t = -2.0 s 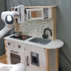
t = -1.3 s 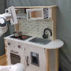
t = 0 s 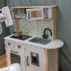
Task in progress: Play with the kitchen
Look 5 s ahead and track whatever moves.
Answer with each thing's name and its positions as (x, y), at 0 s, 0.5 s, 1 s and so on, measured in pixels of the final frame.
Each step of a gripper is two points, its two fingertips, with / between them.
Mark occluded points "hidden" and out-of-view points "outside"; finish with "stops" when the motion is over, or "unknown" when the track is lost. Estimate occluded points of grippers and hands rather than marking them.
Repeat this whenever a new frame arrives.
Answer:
gripper: (14, 11)/(16, 18) (14, 11)/(16, 18) (14, 11)/(16, 19) (14, 11)/(16, 20) (15, 12)/(17, 20) (18, 13)/(20, 21) (24, 13)/(26, 22) (27, 12)/(29, 20) (29, 11)/(32, 19) (31, 11)/(33, 19) (32, 10)/(34, 17)

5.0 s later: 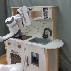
white toy microwave door: (39, 14) (39, 14) (39, 13) (40, 13) (40, 13) (40, 13) stops
gripper: (32, 10)/(34, 17) (31, 10)/(33, 17) (29, 11)/(32, 18) (30, 9)/(32, 16) (30, 9)/(32, 16) (30, 8)/(32, 15) (27, 6)/(29, 13) (24, 6)/(26, 12) (20, 7)/(22, 14) (16, 12)/(19, 18) (11, 17)/(15, 22)

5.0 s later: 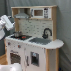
gripper: (11, 17)/(15, 22) (6, 19)/(10, 23) (2, 23)/(6, 26) outside/(3, 31) outside/(2, 36) outside/(2, 42) (1, 44)/(6, 45) (4, 44)/(9, 45) (5, 44)/(10, 45) (5, 44)/(10, 44) (6, 43)/(10, 44)

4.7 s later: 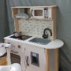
gripper: (6, 43)/(10, 44) (6, 43)/(10, 44) (8, 43)/(8, 43) (9, 44)/(9, 44) (9, 44)/(9, 44) (9, 44)/(9, 44) (9, 44)/(9, 44) (9, 44)/(9, 44) (9, 43)/(9, 43) (8, 42)/(9, 45) (7, 41)/(9, 46)

